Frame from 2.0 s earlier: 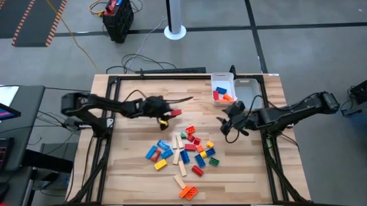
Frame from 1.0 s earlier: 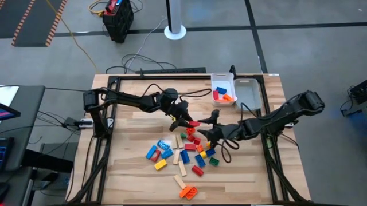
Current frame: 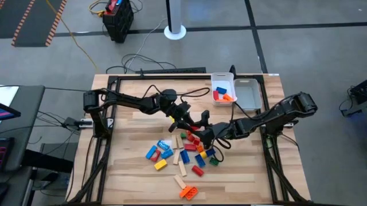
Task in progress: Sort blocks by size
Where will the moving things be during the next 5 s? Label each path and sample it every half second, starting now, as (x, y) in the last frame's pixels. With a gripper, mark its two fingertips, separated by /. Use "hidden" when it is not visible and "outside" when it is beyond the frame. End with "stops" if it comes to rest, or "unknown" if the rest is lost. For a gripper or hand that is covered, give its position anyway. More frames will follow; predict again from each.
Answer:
red rectangular block: (195, 127) (196, 128) (207, 119) hidden (244, 106) hidden hidden (245, 104) stops
robot's left gripper: (196, 127)/(194, 130) (196, 125)/(194, 128) (191, 113)/(189, 120) (185, 118)/(186, 126) (173, 119)/(174, 128) (167, 125)/(167, 133) (169, 121)/(169, 130) (173, 109)/(174, 118) (172, 107)/(173, 116) (171, 111)/(171, 119) (171, 113)/(172, 122)
robot's right gripper: (190, 131)/(190, 124) (190, 128)/(190, 124) (203, 119)/(204, 114) (235, 100)/(239, 98) (243, 97)/(248, 95) (234, 103)/(241, 98) (241, 101)/(249, 97) (241, 102)/(249, 99) (239, 102)/(246, 99) stops

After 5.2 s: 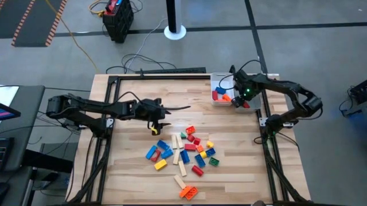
red rectangular block: (245, 104) (245, 104) (245, 105) (247, 106) (247, 106) (244, 106) (241, 106) stops
white plastic bin: (222, 89) (222, 89) (222, 88) (221, 88) (221, 88) (218, 88) (214, 88) (211, 89) stops
grey plastic bin: (247, 95) (247, 95) (247, 95) (247, 95) (247, 95) (244, 95) (242, 95) (239, 96) stops
blue rectangular block: (221, 90) (221, 90) (221, 89) (220, 88) (220, 88) (218, 88) (216, 88) stops
red rectangular block: (215, 96) (215, 95) (215, 94) (214, 94) (214, 94) (212, 95) (209, 96) stops
orange block: (227, 98) (227, 98) (227, 97) (225, 97) (225, 96) (223, 96) (221, 96) stops
orange block: (222, 101) (221, 100) (221, 100) (220, 100) (220, 100) (218, 100) (215, 100) stops
robot's left gripper: (171, 114)/(171, 123) (171, 116)/(170, 125) (171, 115)/(171, 124) (171, 115)/(171, 124) (171, 114)/(171, 122) (171, 114)/(170, 123) (171, 114)/(170, 123) (178, 102)/(179, 111) (180, 89)/(181, 97) (181, 90)/(183, 96) (184, 79)/(186, 86)
robot's right gripper: (239, 104)/(246, 100) (239, 104)/(246, 99) (241, 104)/(245, 101) (243, 103)/(244, 103) (243, 97)/(244, 97) (236, 103)/(243, 98) (233, 107)/(238, 103) (226, 98)/(231, 95) (228, 99)/(234, 96) (231, 104)/(236, 100) (233, 110)/(238, 106)

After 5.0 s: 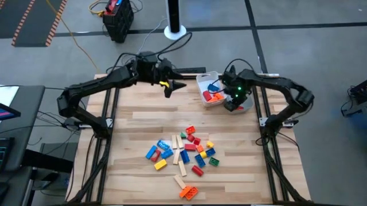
red rectangular block: (239, 107) (239, 107) (239, 107) (239, 108) (237, 102) (236, 100) (236, 100) (236, 100) hidden (210, 93) (210, 94)
robot's left gripper: (184, 78)/(186, 85) (181, 77)/(183, 84) (178, 77)/(180, 84) (172, 72)/(175, 79) (172, 73)/(174, 80) (172, 73)/(174, 80) (172, 74)/(175, 81) (172, 75)/(174, 81) (171, 82)/(174, 88) (185, 89)/(188, 94) (192, 91)/(194, 97)
robot's right gripper: (233, 111)/(238, 106) (233, 106)/(237, 101) (238, 108)/(241, 103) (237, 108)/(240, 103) (237, 98)/(241, 92) (231, 100)/(234, 94) (233, 102)/(236, 97) (234, 101)/(236, 97) (220, 86)/(223, 83) (213, 87)/(218, 82) (224, 81)/(229, 77)

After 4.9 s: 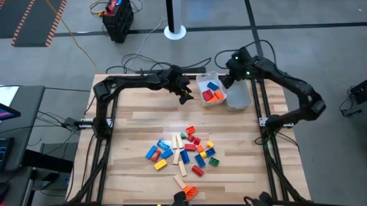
white plastic bin: (211, 89) (212, 88) (214, 88) (214, 88) (213, 88) (211, 88) (211, 89) (212, 89) (214, 89) (216, 90) (219, 90)
blue rectangular block: (213, 86) (214, 86) (216, 86) (216, 86) (216, 86) (215, 87) (214, 87) (215, 87) (217, 87) (219, 87) (221, 88)
robot's left gripper: (191, 92)/(193, 98) (195, 84)/(198, 90) (199, 81)/(202, 86) (193, 79)/(195, 87) (183, 80)/(185, 88) (177, 80)/(180, 88) (177, 78)/(180, 86) (176, 80)/(178, 88) (178, 81)/(181, 89) (177, 84)/(180, 91) (177, 86)/(179, 94)
robot's right gripper: (223, 80)/(228, 76) (224, 87)/(230, 82) (226, 95)/(230, 88) (233, 108)/(237, 101) (237, 107)/(239, 101) (227, 95)/(231, 89) (214, 96)/(217, 91) (221, 98)/(225, 94) (218, 87)/(222, 83) (200, 80)/(203, 75) (203, 80)/(206, 74)

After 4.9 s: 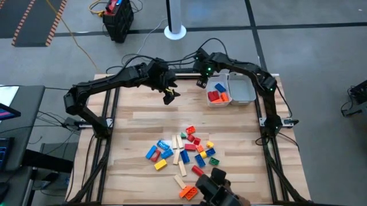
blue studded brick: (163, 145) (163, 145) (163, 145) (163, 145) (163, 145) (163, 145) (163, 145) (163, 145) (163, 145) (165, 142) (168, 133)
robot's left gripper: (177, 87)/(179, 94) (176, 87)/(178, 94) (174, 96)/(174, 104) (176, 97)/(175, 104) (163, 119)/(165, 126) (160, 133)/(162, 140) (161, 137)/(164, 145) (162, 137)/(160, 145) (162, 138)/(159, 146) (164, 140)/(162, 148) (164, 140)/(164, 144)
robot's right gripper: (201, 80)/(203, 75) (208, 74)/(210, 69) (201, 88)/(204, 83) (203, 116)/(206, 111) (221, 119)/(223, 113) (220, 122)/(221, 115) (223, 123)/(224, 117) (220, 119)/(221, 113) (217, 115)/(218, 109) (218, 114)/(220, 108) (219, 110)/(222, 104)

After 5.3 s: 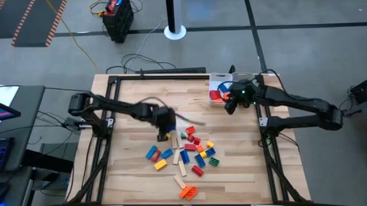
blue studded brick: (170, 127) (196, 101) (215, 92) (218, 90) stops
red-orange studded brick: (190, 130) (190, 130) (190, 130) (190, 130) (190, 130) (190, 130) hidden (190, 130) (193, 125) (198, 114) (203, 103)
robot's left gripper: (170, 125)/(170, 129) (196, 98)/(197, 102) (216, 91)/(218, 94) (210, 85)/(214, 90) (199, 97)/(201, 102) (189, 123)/(192, 129) (191, 122)/(195, 130) (188, 125)/(191, 133) (188, 127)/(190, 132) (193, 118)/(195, 121) (206, 104)/(207, 106)
robot's right gripper: (223, 100)/(227, 96) (230, 91)/(235, 88) (226, 93)/(231, 91) (228, 94)/(232, 90) (233, 104)/(237, 99) (231, 106)/(235, 102) (229, 108)/(232, 104) (228, 110)/(231, 105) (226, 109)/(229, 104) (230, 99)/(233, 94) (229, 99)/(232, 95)

